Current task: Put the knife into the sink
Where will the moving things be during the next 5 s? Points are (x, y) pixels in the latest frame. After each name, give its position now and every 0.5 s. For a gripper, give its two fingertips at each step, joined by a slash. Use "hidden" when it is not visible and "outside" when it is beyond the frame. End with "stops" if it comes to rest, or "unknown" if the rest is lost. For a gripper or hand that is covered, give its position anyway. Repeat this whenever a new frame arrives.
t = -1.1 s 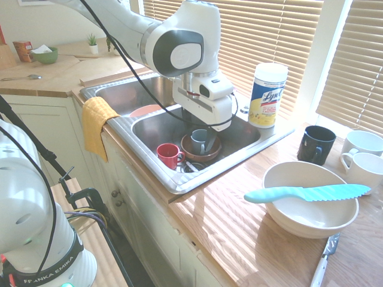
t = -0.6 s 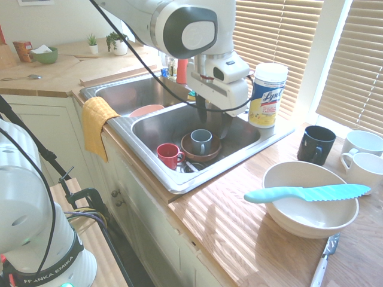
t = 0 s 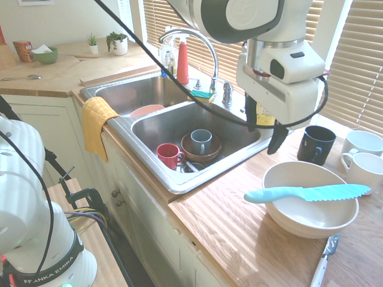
light blue serrated plastic knife: (307, 194) (307, 194) (307, 194) (307, 193) (307, 190) (307, 172) (307, 154) (289, 130) (221, 103) (208, 133) (205, 153)
gripper: (275, 154)/(255, 133) (283, 192)/(264, 164) (294, 212)/(274, 182) (307, 209)/(284, 181) (300, 202)/(282, 181) (291, 192)/(285, 185) (294, 186)/(290, 182) (288, 132)/(284, 129) (215, 103)/(211, 101) (205, 142)/(202, 141) (196, 157)/(193, 155)

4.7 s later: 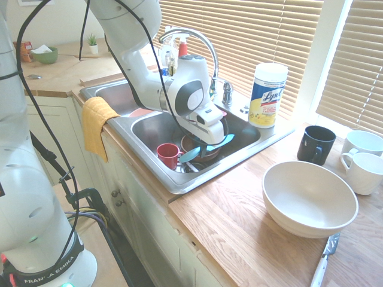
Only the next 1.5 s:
light blue serrated plastic knife: (206, 148) (203, 158) (204, 160) (203, 167)
gripper: (203, 154)/(201, 152) (196, 163)/(194, 161) (197, 169)/(195, 167) (199, 167)/(195, 164)

